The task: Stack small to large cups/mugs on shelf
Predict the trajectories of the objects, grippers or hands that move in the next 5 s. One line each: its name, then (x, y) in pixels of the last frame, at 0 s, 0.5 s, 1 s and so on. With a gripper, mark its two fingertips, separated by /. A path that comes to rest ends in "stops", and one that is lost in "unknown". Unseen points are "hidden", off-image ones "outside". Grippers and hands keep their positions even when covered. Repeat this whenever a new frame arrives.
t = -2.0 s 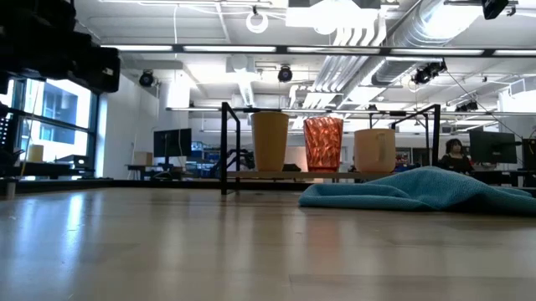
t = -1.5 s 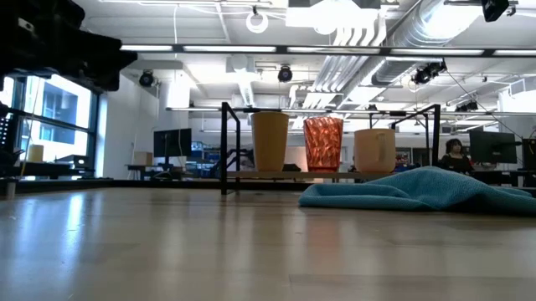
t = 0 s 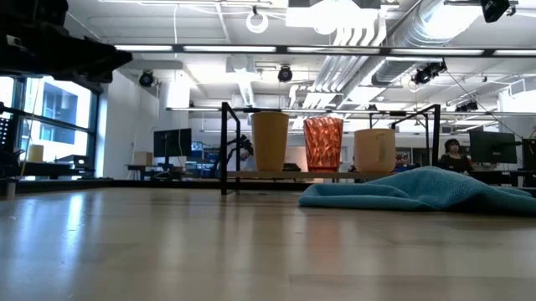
robot's left gripper: (129, 56)/(115, 52) (133, 46)/(120, 42) (133, 52)/(118, 47) (139, 70)/(128, 67) stops

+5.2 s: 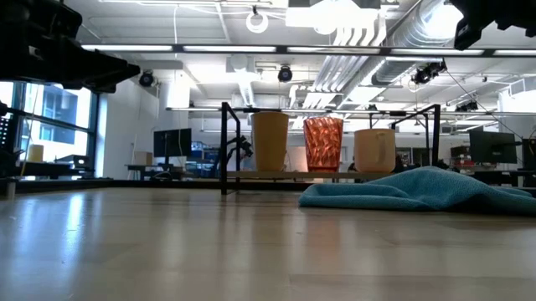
robot's right gripper: outside (445, 13)/(438, 21) (443, 21)/(440, 24) (427, 43)/(425, 45) (423, 57)/(421, 59) (425, 79)/(423, 81) stops

